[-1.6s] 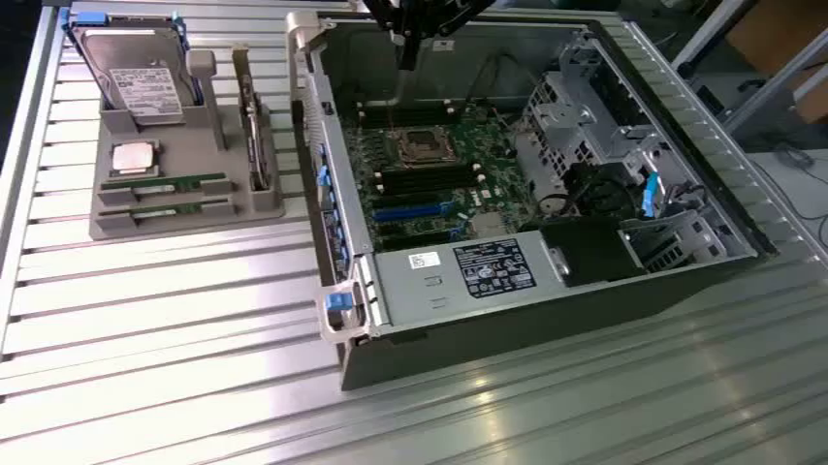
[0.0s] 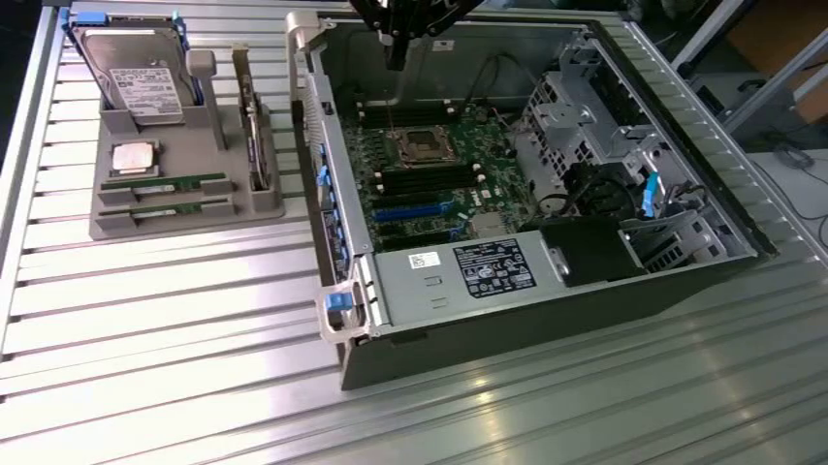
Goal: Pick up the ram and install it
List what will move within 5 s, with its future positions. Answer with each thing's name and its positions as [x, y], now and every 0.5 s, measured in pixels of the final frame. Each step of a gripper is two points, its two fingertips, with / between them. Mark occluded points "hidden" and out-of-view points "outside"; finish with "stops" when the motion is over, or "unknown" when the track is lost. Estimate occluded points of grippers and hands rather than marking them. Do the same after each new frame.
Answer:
black robot gripper: [391, 68]/[399, 68] [380, 69]/[388, 69] [369, 71]/[377, 71] [357, 70]/[364, 70] [341, 57]/[349, 57] [324, 45]/[333, 45] [322, 37]/[331, 37] [322, 37]/[331, 37] [314, 38]/[323, 38] [294, 40]/[303, 40] [273, 41]/[282, 41]

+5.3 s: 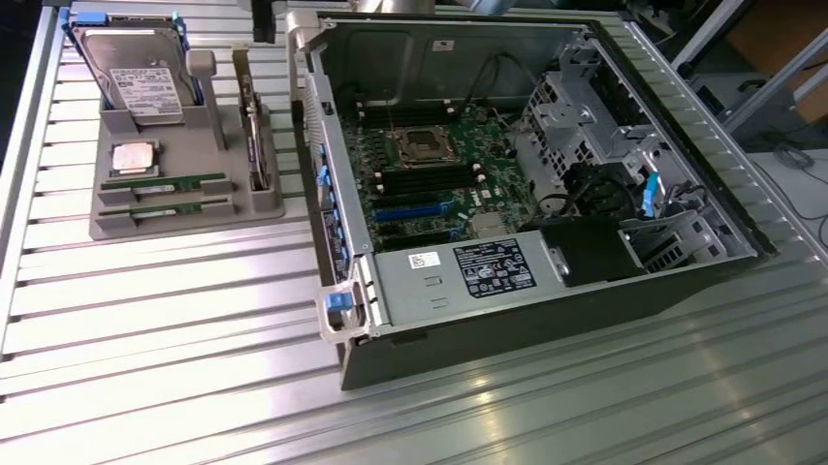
black robot gripper: [260, 41]/[269, 41] [236, 41]/[245, 41] [215, 41]/[224, 41] [191, 41]/[201, 41] [171, 41]/[180, 41] [165, 41]/[174, 41] stops

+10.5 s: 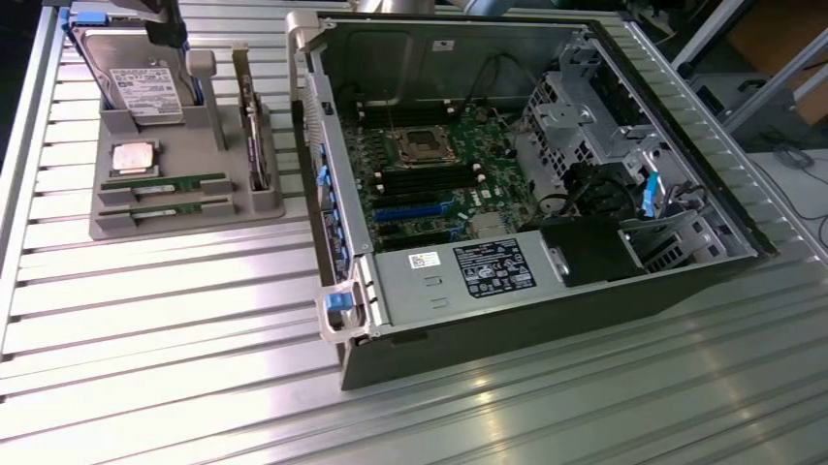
black robot gripper: [167, 45]/[168, 39] [167, 45]/[168, 39] [168, 45]/[167, 39] [168, 45]/[167, 39] [169, 45]/[167, 39] [169, 46]/[167, 40] [170, 49]/[167, 42] [171, 52]/[168, 46] [172, 56]/[169, 50] [172, 62]/[170, 56] [169, 67]/[168, 61]

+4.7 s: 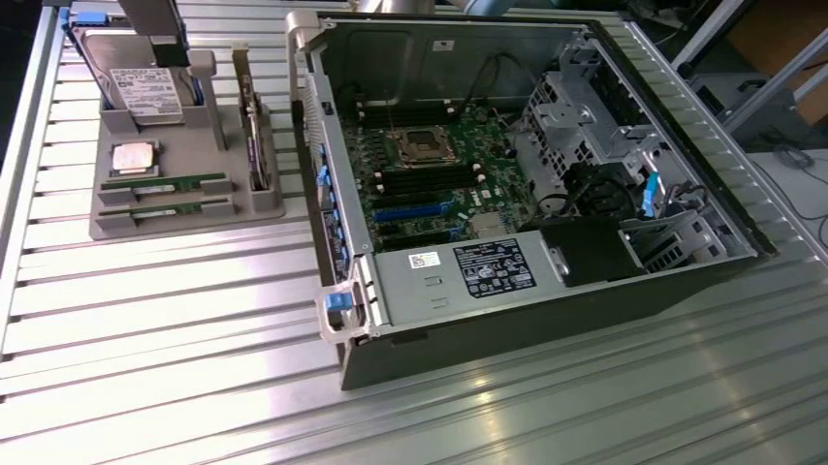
black robot gripper: [172, 65]/[171, 58] [166, 69]/[165, 62] [160, 73]/[158, 67] [157, 78]/[156, 72] [155, 84]/[154, 78] [154, 89]/[152, 82] [153, 94]/[152, 87] [154, 100]/[152, 93] [155, 105]/[153, 99] [155, 111]/[154, 105] [156, 117]/[155, 111]

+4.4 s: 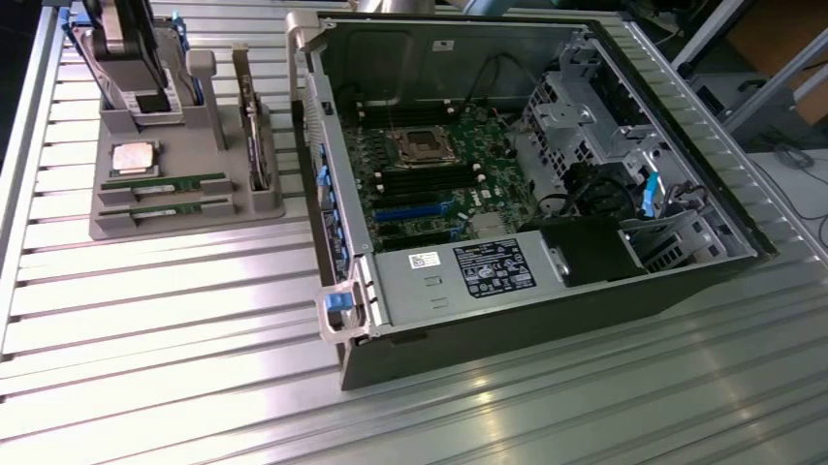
black robot gripper: [155, 110]/[154, 103] [156, 116]/[155, 109] [157, 122]/[156, 115] [158, 128]/[157, 122] [159, 136]/[157, 129] [158, 142]/[157, 136] [160, 150]/[158, 143] [162, 157]/[160, 150] [164, 163]/[163, 157] [166, 170]/[165, 164] [168, 177]/[167, 171]

